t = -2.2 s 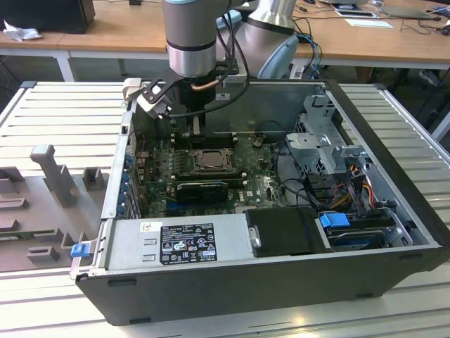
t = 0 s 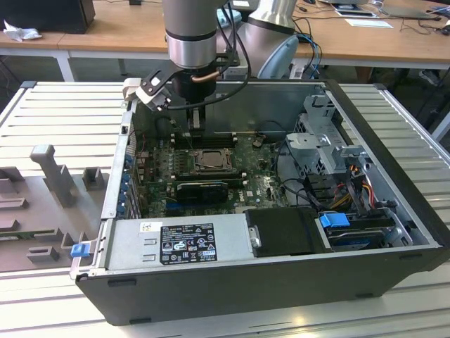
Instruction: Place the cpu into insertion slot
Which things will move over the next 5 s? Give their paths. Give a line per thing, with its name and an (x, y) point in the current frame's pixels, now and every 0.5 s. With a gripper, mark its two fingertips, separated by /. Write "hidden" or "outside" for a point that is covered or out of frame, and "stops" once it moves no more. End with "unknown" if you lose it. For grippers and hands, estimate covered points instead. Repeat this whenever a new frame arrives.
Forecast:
gripper: (198, 143)/(198, 143) (198, 142)/(198, 141) (198, 140)/(198, 140) (198, 139)/(198, 139) (198, 138)/(198, 138) (198, 138)/(198, 138) (198, 137)/(198, 136) (198, 136)/(198, 136) (198, 131)/(198, 131) stops

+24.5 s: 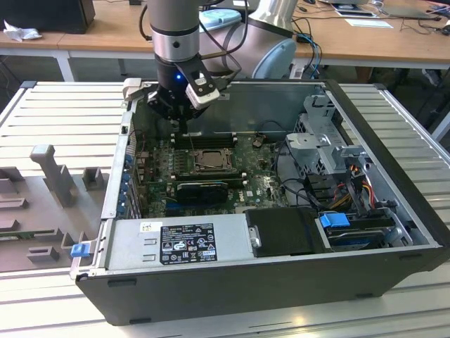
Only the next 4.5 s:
gripper: (184, 133)/(184, 133) (184, 133)/(184, 133) (185, 133)/(184, 133) (185, 133)/(185, 133) (186, 133)/(185, 133) (186, 133)/(186, 133) (187, 133)/(187, 133) (188, 133)/(188, 133) (189, 133)/(189, 133) (193, 133)/(193, 134)

